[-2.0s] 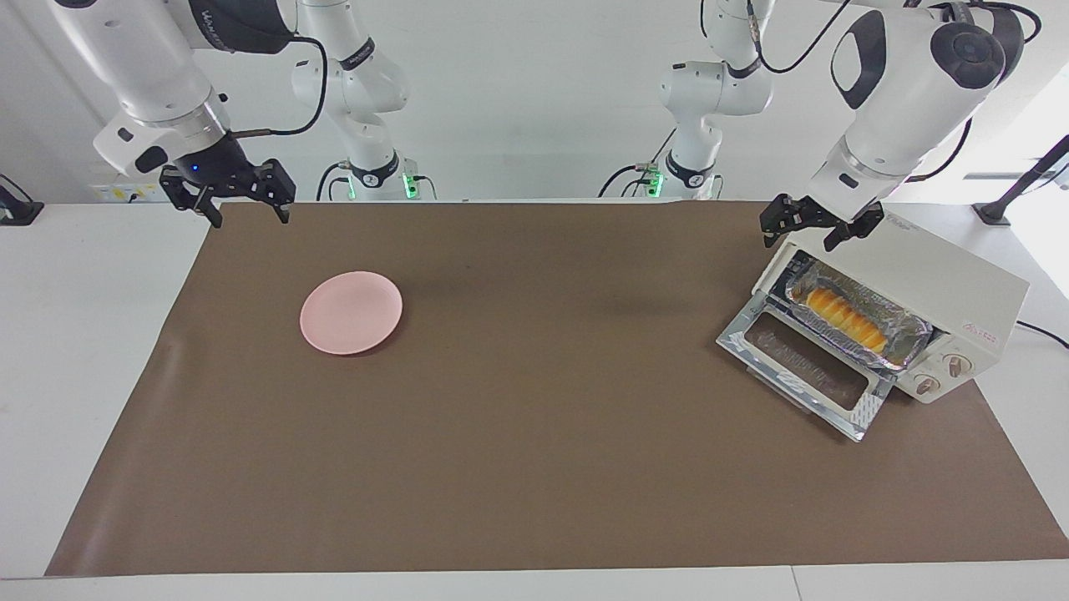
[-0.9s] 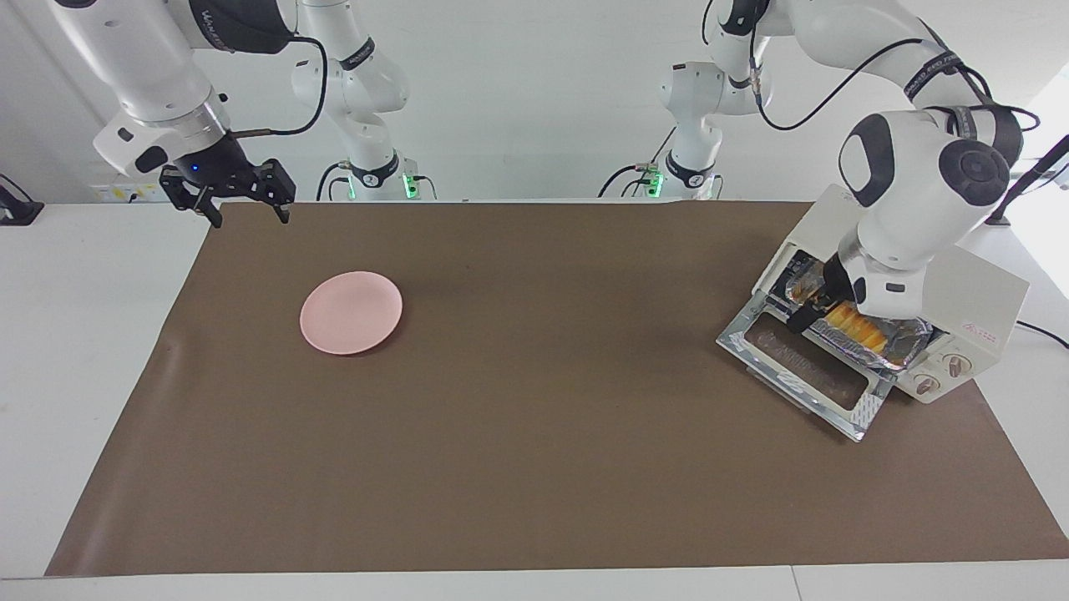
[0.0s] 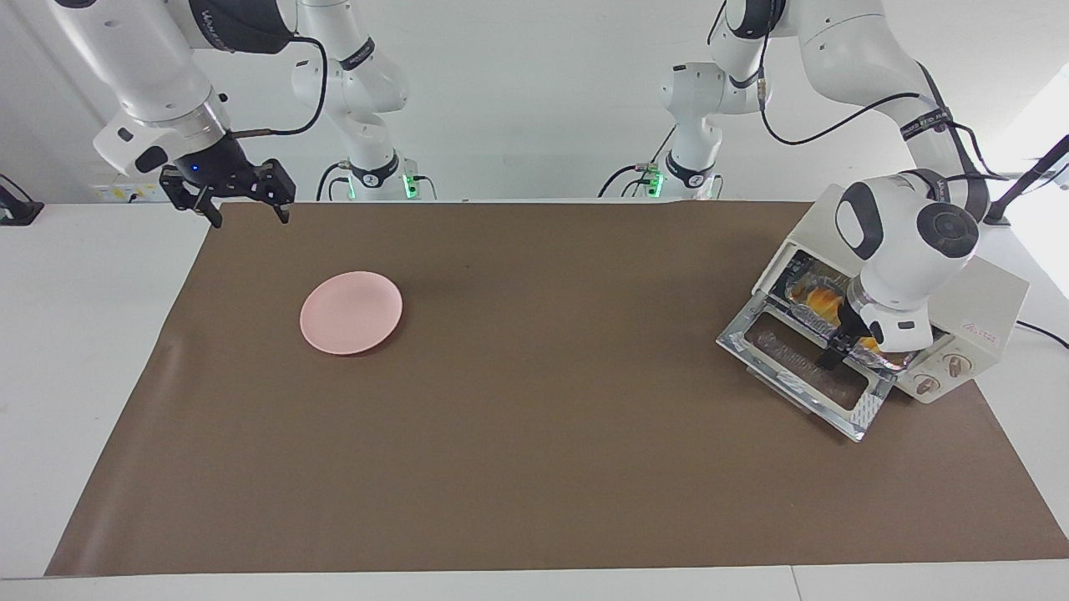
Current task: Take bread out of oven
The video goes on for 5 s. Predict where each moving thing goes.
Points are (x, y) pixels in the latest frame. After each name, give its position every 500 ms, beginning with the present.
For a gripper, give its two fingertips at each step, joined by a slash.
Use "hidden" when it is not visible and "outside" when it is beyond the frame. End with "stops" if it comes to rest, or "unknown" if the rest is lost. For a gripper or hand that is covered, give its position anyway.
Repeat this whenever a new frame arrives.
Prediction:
foil tray: (850, 319) (849, 319) (844, 322) (801, 332) (675, 334) (558, 329) (528, 334) (508, 337) stops
yellow bread loaf: (845, 319) (845, 319) (840, 324) (791, 335) (660, 341) (547, 335) (517, 339) (499, 342) stops
robot's left gripper: (825, 366)/(848, 331) (827, 356)/(841, 334) (829, 344)/(829, 343) (778, 358)/(779, 358) (626, 336)/(627, 336) (519, 337)/(520, 337) (488, 342)/(489, 342) (472, 342)/(483, 341) (536, 322)/(585, 308) (809, 213)/(862, 211) (814, 186)/(869, 191)
robot's right gripper: (221, 222)/(283, 219) (221, 222)/(283, 219) (221, 222)/(283, 219) (221, 222)/(283, 219) (221, 222)/(283, 219) (221, 222)/(283, 219) (221, 222)/(283, 218) (221, 222)/(283, 219) (225, 223)/(287, 219) (336, 270)/(394, 263) (436, 332)/(486, 325)

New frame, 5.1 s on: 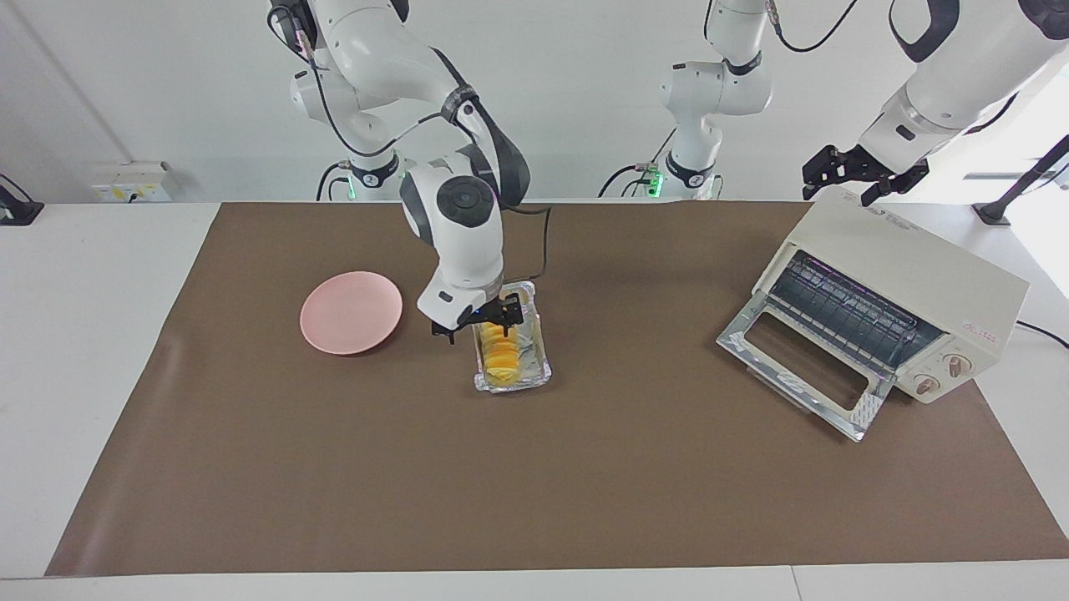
foil tray: (508, 337) (508, 337) (507, 338) (506, 339) (505, 341) (409, 368) (346, 404) (335, 431) (342, 441) stops
yellow bread loaf: (499, 342) (499, 342) (499, 345) (496, 347) (494, 348) (397, 375) (336, 411) (331, 437) (341, 448) stops
robot's left gripper: (809, 196)/(864, 200) (799, 201)/(855, 207) (769, 206)/(825, 213) stops
robot's right gripper: (453, 341)/(502, 334) (455, 361)/(501, 356) (462, 367)/(493, 363) (478, 368)/(479, 367) (477, 367)/(479, 367) (370, 395)/(373, 395) (300, 437)/(302, 436) (293, 462)/(297, 462) (282, 445)/(326, 438) (302, 442)/(357, 434) (309, 444)/(361, 438)

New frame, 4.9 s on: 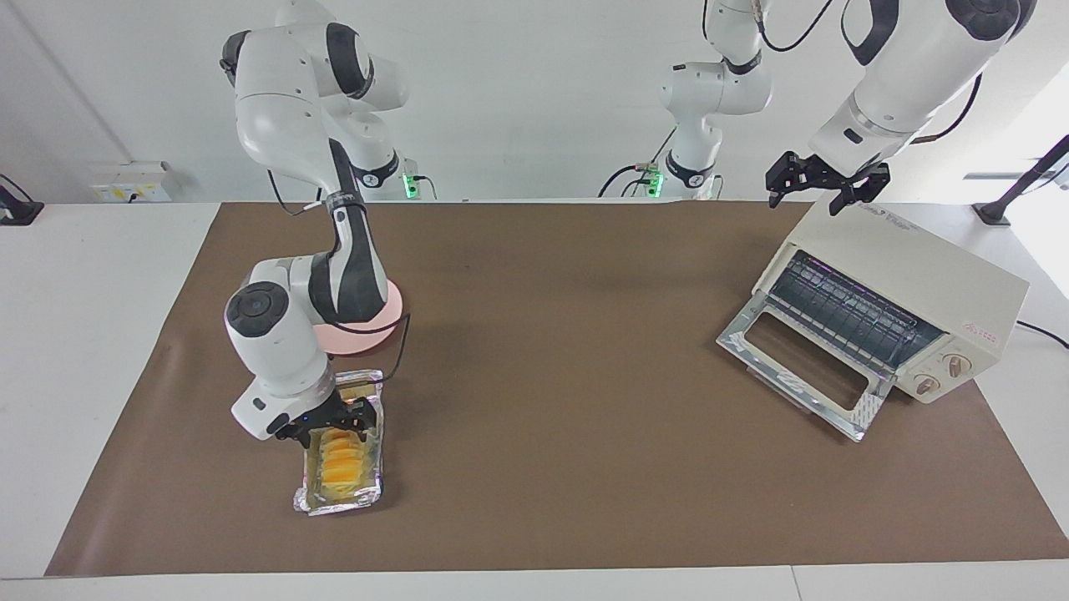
yellow bread loaf: (342, 451) (342, 451) (342, 451) (342, 452) (333, 430) (342, 349) (351, 326) (359, 318) (369, 311) stops
robot's right gripper: (309, 443)/(361, 438) (314, 444)/(365, 439) (317, 448)/(366, 443) (336, 444)/(354, 442) (329, 418)/(337, 418) (338, 333)/(345, 332) (359, 308)/(365, 308) (360, 308)/(368, 308) (339, 300)/(374, 299) (290, 248)/(348, 245) (239, 214)/(303, 205)

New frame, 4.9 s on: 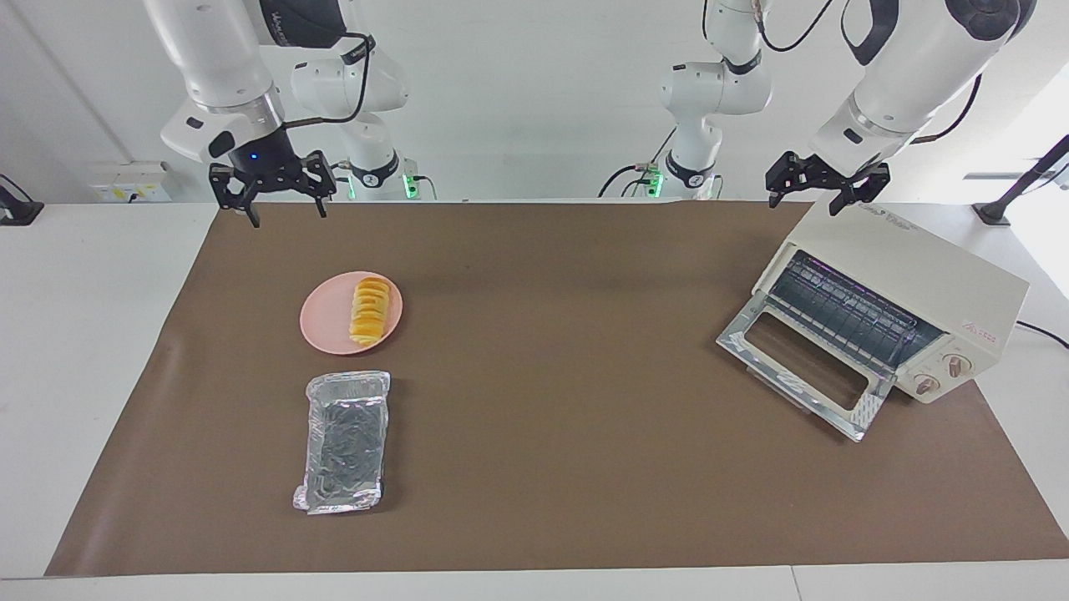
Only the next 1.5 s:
robot's right gripper: (259, 223)/(320, 214) (200, 206)/(265, 197) (201, 213)/(266, 204) (204, 215)/(268, 205)

